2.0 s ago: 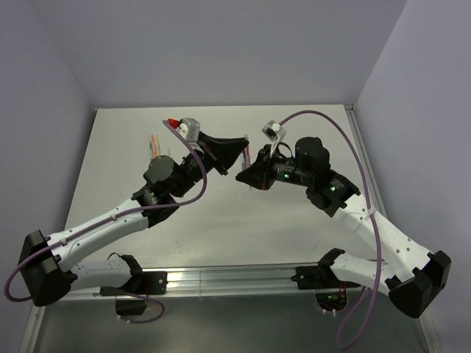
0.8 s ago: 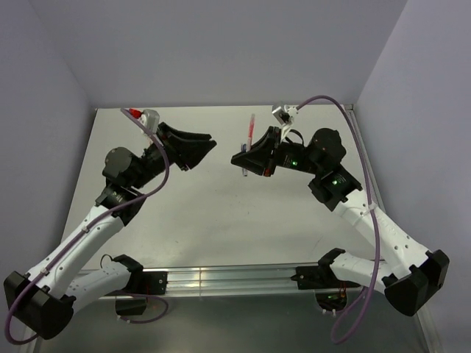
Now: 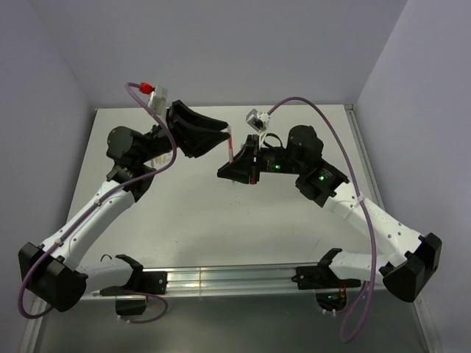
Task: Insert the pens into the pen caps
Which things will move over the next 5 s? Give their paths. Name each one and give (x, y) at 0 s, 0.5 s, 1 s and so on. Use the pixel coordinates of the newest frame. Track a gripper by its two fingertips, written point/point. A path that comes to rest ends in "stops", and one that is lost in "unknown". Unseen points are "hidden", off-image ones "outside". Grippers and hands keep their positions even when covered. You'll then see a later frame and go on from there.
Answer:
pink capped pen: (232, 155) (230, 154) (230, 155) (231, 156) (233, 154) (231, 139) (227, 122) (231, 137) (234, 153) (239, 158) (241, 159)
robot's left gripper: (226, 123)/(228, 132) (229, 128)/(230, 131) (230, 131)/(230, 132) (230, 132)/(230, 133) (233, 133)/(233, 133) (236, 113)/(237, 113) (219, 95)/(220, 95) (225, 134)/(226, 134) (234, 142)/(235, 142) (233, 143)/(237, 142) (220, 135)/(224, 134)
robot's right gripper: (217, 173)/(217, 172) (216, 172)/(216, 171) (217, 171)/(218, 170) (218, 173)/(218, 171) (219, 172)/(220, 171) (219, 159)/(225, 154) (250, 148)/(262, 146) (261, 144)/(273, 143) stops

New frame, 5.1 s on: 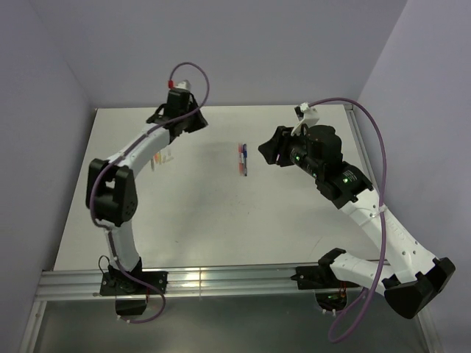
green pen: (152, 155) (152, 155) (152, 155) (152, 155) (153, 154) (154, 154) (154, 154) (152, 150) (161, 133) (195, 121) (216, 123)
robot's left gripper: (202, 125)/(206, 124) (153, 137)/(155, 136) (148, 149)/(151, 147) (147, 149)/(150, 147) (148, 151)/(151, 150) (148, 151)/(152, 150) (149, 151)/(151, 151) (148, 153)/(149, 152) (154, 127)/(155, 126) (197, 108)/(198, 108) (216, 111)/(217, 111)
robot's right gripper: (260, 147)/(272, 146) (258, 148)/(269, 147) (257, 149)/(268, 148) (256, 149)/(268, 148) (257, 149)/(268, 148) (256, 149)/(268, 148) (256, 149)/(268, 148) (255, 150)/(266, 149) (246, 152)/(257, 150) (224, 139)/(232, 137) (222, 136)/(229, 132)

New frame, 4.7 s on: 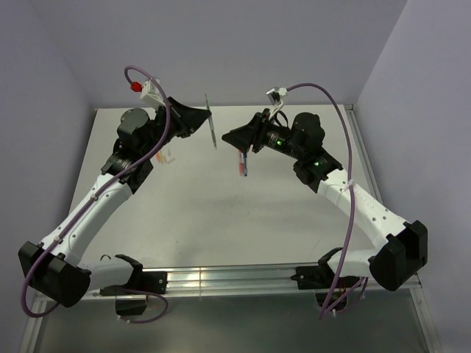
green pen: (210, 121) (222, 125) (233, 129) (235, 129) (244, 132) (250, 135) (251, 138) stops
robot's left gripper: (207, 111)/(208, 111) (227, 118)/(227, 118) (231, 119)/(232, 119) (233, 119)/(235, 118) (214, 118)/(223, 118) (176, 129)/(184, 126) (164, 139)/(172, 136) (161, 141)/(169, 139) (163, 148)/(170, 147) stops
robot's right gripper: (223, 136)/(230, 132) (221, 137)/(227, 133) (222, 138)/(225, 136) (225, 138)/(226, 138) (231, 138)/(232, 138) (241, 145)/(242, 144) stops

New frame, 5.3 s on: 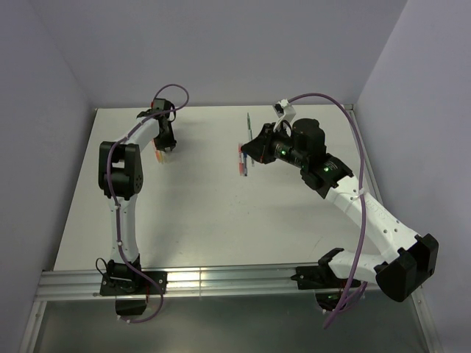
green pen: (251, 140) (251, 140) (251, 140) (251, 141) (250, 141) (246, 145) (232, 156) (226, 157) stops
clear greenish pen cap: (169, 152) (169, 152) (169, 152) (169, 152) (169, 152) (182, 123) (200, 110) (213, 120) (217, 124) (219, 127) (220, 128)
robot's left gripper: (165, 151)/(171, 150) (165, 151)/(171, 150) (166, 151)/(171, 150) (166, 152)/(172, 151) (169, 151)/(170, 151) (180, 136)/(180, 136) (198, 103)/(198, 103) (211, 115)/(211, 115) (217, 121)/(217, 121) stops
robot's right gripper: (242, 147)/(243, 147) (242, 147)/(243, 147) (242, 149)/(244, 148) (242, 149)/(244, 149) (242, 149)/(244, 149) (240, 151)/(241, 151) (223, 166)/(223, 166) (217, 168)/(217, 167) stops

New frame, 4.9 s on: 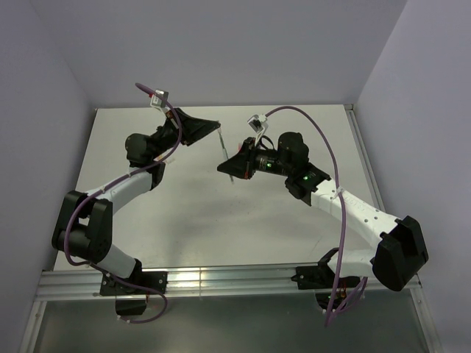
green pen: (227, 157) (228, 155) (230, 152) (239, 161) (244, 167) (244, 168) (246, 163) (251, 157) (249, 159) (237, 147) (234, 155)
clear greenish pen cap: (219, 128) (222, 130) (227, 129) (235, 138) (241, 145) (244, 147) (246, 142) (252, 136) (250, 137) (238, 126) (235, 139)
robot's left gripper: (218, 123)/(218, 123) (221, 126)/(221, 126) (227, 125)/(227, 125) (235, 135)/(235, 136) (241, 144)/(241, 145) (244, 146)/(244, 146) (247, 140)/(247, 140) (251, 135)/(251, 135) (250, 137)/(250, 137) (238, 121)/(238, 121) (233, 137)/(234, 137)
robot's right gripper: (217, 168)/(218, 167) (219, 165)/(220, 165) (220, 160)/(221, 160) (228, 169)/(228, 168) (232, 175)/(232, 174) (231, 177)/(232, 176) (236, 171)/(237, 170) (243, 165)/(244, 165) (244, 152)/(248, 150) (254, 143)/(263, 141) (261, 143)/(270, 142)

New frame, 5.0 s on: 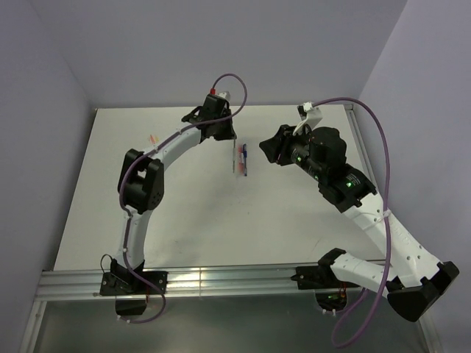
clear pen cap: hidden hidden hidden hidden (170, 160) (170, 160) (170, 160) (170, 160) (170, 160) (176, 158) (186, 154)
robot's left gripper: (234, 137)/(234, 137) (230, 143)/(230, 143) (233, 142)/(233, 142) (232, 141)/(236, 140) (199, 133)/(204, 132) (145, 138)/(149, 136) (147, 138)/(151, 136) (149, 143)/(154, 141) (150, 144)/(154, 142) (152, 143)/(152, 143) (150, 138)/(150, 138)

